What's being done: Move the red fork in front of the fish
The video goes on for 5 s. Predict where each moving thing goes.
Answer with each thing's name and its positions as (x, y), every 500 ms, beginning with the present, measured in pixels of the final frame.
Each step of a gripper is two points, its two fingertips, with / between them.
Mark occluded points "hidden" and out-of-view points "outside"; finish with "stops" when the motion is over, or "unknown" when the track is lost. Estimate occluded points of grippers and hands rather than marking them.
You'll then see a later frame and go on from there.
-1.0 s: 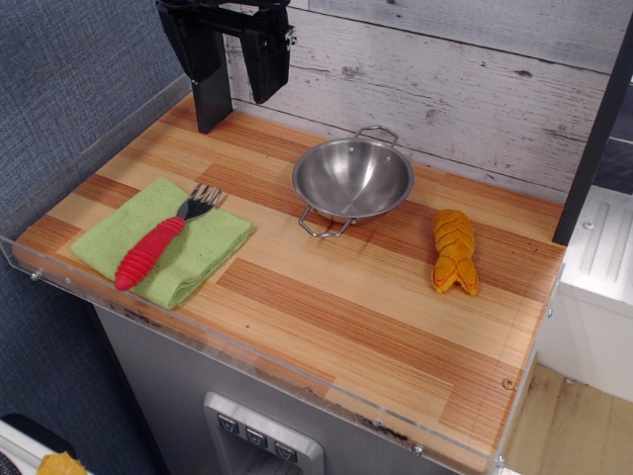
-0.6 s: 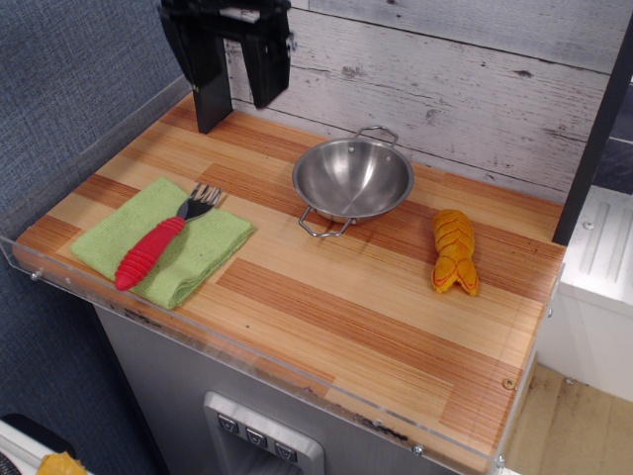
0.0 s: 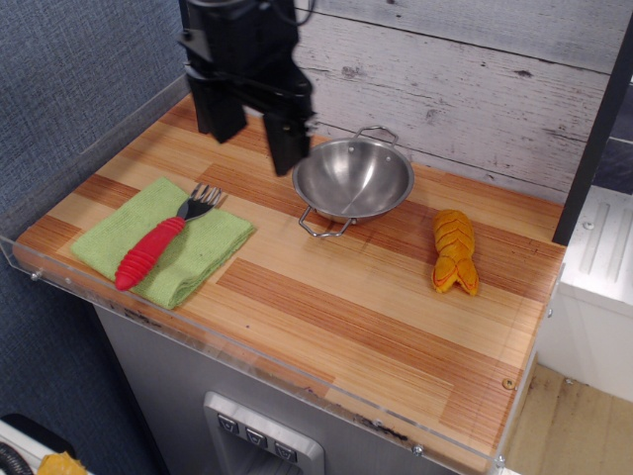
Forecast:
red-handled fork: (162, 238) (162, 238) (162, 238) (170, 243) (172, 244) (171, 244) (171, 244) (173, 243) (175, 236) (196, 172) (293, 192)
black robot gripper: (226, 138)/(286, 171) (149, 191)/(202, 224) (131, 253)/(181, 281) (127, 265)/(173, 286) (133, 271)/(155, 284) (127, 273)/(166, 290) (127, 275)/(173, 296) (133, 280)/(158, 292) (133, 273)/(158, 286) (153, 217)/(180, 230) (247, 240)/(274, 253)

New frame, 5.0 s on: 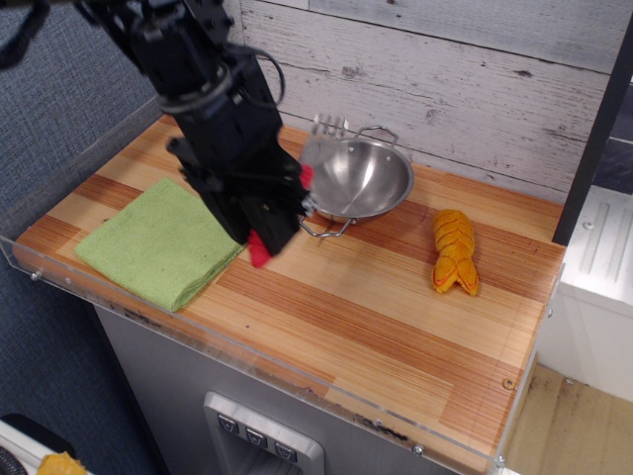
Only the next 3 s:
red-handled fork: (293, 192) (352, 258) (369, 291) (379, 295) (379, 308) stops
black robot gripper: (247, 240)/(274, 253) (303, 302)/(333, 317) (320, 329)/(349, 345) (331, 332)/(359, 348) (330, 331)/(372, 350) (300, 271)/(366, 302) (255, 197)/(334, 232)

